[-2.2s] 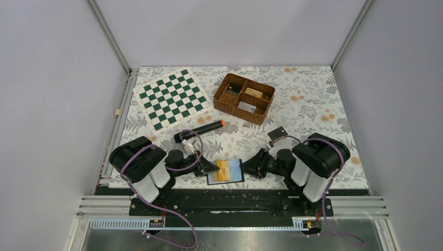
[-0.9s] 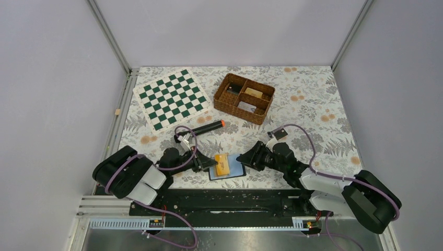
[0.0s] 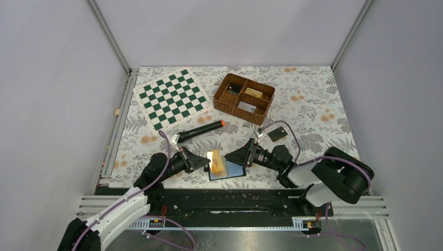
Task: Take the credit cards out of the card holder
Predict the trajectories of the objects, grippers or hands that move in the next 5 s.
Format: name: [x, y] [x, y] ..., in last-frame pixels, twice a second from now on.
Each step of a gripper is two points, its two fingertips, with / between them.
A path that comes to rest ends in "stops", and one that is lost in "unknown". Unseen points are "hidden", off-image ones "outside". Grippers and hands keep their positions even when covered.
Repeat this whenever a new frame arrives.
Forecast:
orange credit card: [216, 162] [214, 155] [213, 151] [213, 149] [216, 156] [219, 165] [222, 169] [224, 173] [222, 170] [222, 165] [224, 158]
robot's left gripper: [210, 160]/[210, 160] [209, 155]/[209, 155] [207, 151]/[207, 151] [207, 150]/[207, 150] [208, 161]/[212, 158] [210, 162]/[213, 162] [212, 164]/[215, 164] [216, 166]/[217, 167] [217, 163]/[217, 163] [215, 158]/[215, 158] [214, 156]/[214, 155]
robot's right gripper: [225, 156]/[227, 158] [225, 158]/[227, 160] [216, 158]/[217, 159] [214, 155]/[214, 155] [218, 160]/[218, 160] [232, 169]/[232, 169] [234, 177]/[234, 177] [229, 177]/[229, 177] [230, 169]/[231, 168] [231, 162]/[231, 162] [230, 161]/[230, 161]

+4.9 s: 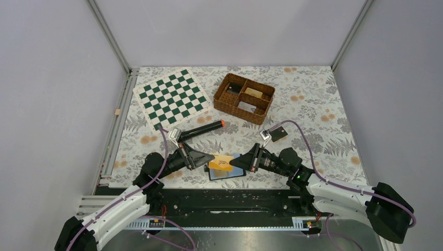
orange credit card: [221, 163] [234, 137] [253, 93] stops
robot's left gripper: [214, 156]/[214, 156] [207, 151]/[215, 148] [201, 141]/[216, 143] [188, 138]/[207, 141] stops
robot's right gripper: [230, 161]/[230, 161] [243, 135]/[243, 135] [260, 90]/[260, 90] [260, 86]/[260, 86] [260, 89]/[260, 89] [259, 87]/[259, 87] [257, 87]/[257, 87] [256, 87]/[256, 87] stops

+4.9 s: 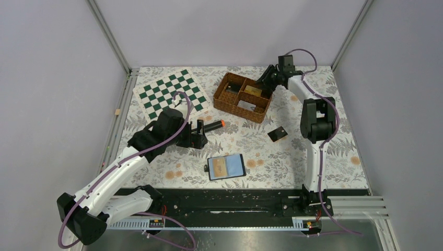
robot's left gripper: [187, 137]/[206, 140] [196, 148]/[212, 149] [207, 167]/[215, 166] [207, 167]/[210, 166] [214, 165]/[218, 164] [211, 167]/[213, 167] [205, 170]/[207, 169] [203, 171]/[204, 171] [202, 170]/[203, 170] [204, 171]/[205, 171] [206, 172]/[206, 171]
robot's right gripper: [255, 84]/[259, 88] [245, 95]/[251, 97] [228, 158]/[234, 159] [215, 164]/[227, 161] [223, 162]/[236, 159] [221, 163]/[235, 160] [213, 166]/[228, 162] [214, 168]/[225, 164] [218, 166]/[227, 163] [211, 164]/[226, 160] [210, 168]/[226, 163]

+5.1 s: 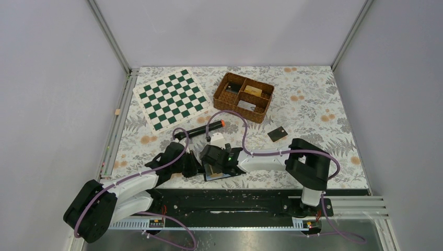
gold card with black stripe: [215, 168] [215, 167] [215, 167] [215, 168] hidden hidden hidden hidden hidden [227, 164] [227, 164]
robot's right gripper: [209, 168]/[225, 163] [211, 167]/[222, 163] [219, 166]/[220, 165] [227, 163]/[227, 163] [207, 172]/[223, 164] [208, 174]/[223, 166] [210, 173]/[223, 165] [212, 171]/[224, 164] [219, 166]/[230, 160] [238, 163]/[249, 159] [234, 161]/[244, 159]

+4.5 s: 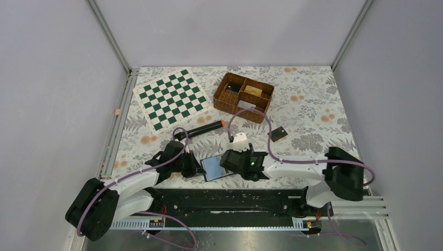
black card holder with blue sleeves: [220, 167] [220, 167] [219, 167] [216, 167] [212, 168] stops
robot's left gripper: [205, 173]/[205, 172] [205, 166]/[208, 165] [212, 167]/[214, 166] [214, 166]/[216, 166] [214, 167]/[216, 166] [214, 167]/[216, 166] [215, 167]/[217, 167] [217, 169]/[219, 168] [214, 168]/[216, 167] stops
robot's right gripper: [238, 163]/[248, 159] [235, 161]/[245, 158] [230, 163]/[238, 162] [228, 165]/[233, 165] [226, 166]/[229, 167] [224, 165]/[227, 166] [225, 163]/[227, 164] [230, 163]/[236, 164] [227, 165]/[232, 166] [223, 165]/[228, 165] [224, 164]/[228, 165]

